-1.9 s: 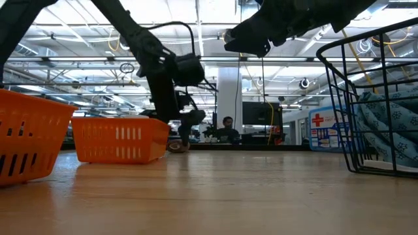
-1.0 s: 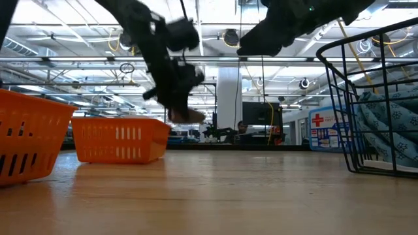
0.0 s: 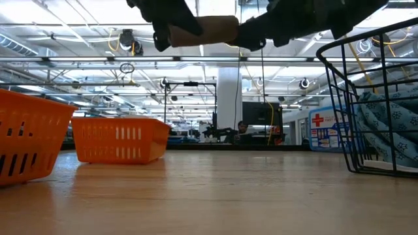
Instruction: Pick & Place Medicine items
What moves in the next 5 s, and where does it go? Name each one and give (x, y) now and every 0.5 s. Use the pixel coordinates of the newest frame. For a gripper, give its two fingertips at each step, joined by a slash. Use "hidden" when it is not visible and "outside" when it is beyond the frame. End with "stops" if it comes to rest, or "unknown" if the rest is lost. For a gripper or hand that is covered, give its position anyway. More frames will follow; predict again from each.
tan bandage roll: (204, 31) (203, 30) (203, 33) (206, 44) (206, 46) (206, 47) (205, 46) (188, 29) (161, 1) hidden (5, 78)
robot's left gripper: (203, 41)/(203, 35) (202, 40)/(202, 34) (187, 42)/(188, 33) (186, 28)/(188, 11) (207, 50)/(209, 36) (209, 47)/(211, 30) (206, 50)/(208, 38) (204, 45)/(204, 44) outside outside outside
robot's right gripper: (241, 30)/(229, 40) (227, 28)/(221, 29) (225, 35)/(224, 35) (230, 40)/(228, 41) (228, 44)/(227, 45) (228, 44)/(226, 45) (227, 43)/(226, 44) (228, 42)/(226, 44) (261, 10)/(256, 17) outside/(267, 7) outside/(266, 8)

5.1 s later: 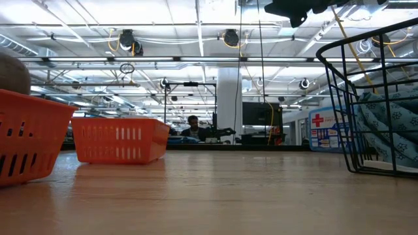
tan bandage roll: (5, 78) hidden (3, 93) hidden hidden hidden hidden hidden hidden hidden hidden
robot's left gripper: outside outside outside outside outside outside (132, 31)/(130, 24) (122, 48)/(120, 41) (120, 63)/(117, 57) (110, 65)/(107, 59) (111, 70)/(108, 64)
robot's right gripper: outside/(266, 8) outside/(266, 8) (274, 10)/(269, 18) (275, 12)/(269, 19) outside outside (316, 4)/(313, 13) (324, 16)/(321, 24) (323, 25)/(321, 32) (321, 38)/(319, 45) (320, 68)/(318, 72)

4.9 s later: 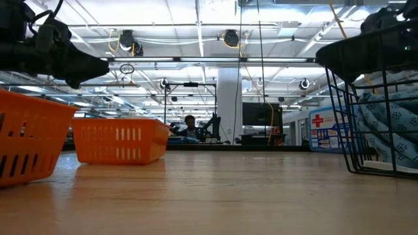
robot's right gripper: (320, 60)/(317, 65) (321, 74)/(318, 78) (320, 69)/(317, 73) stops

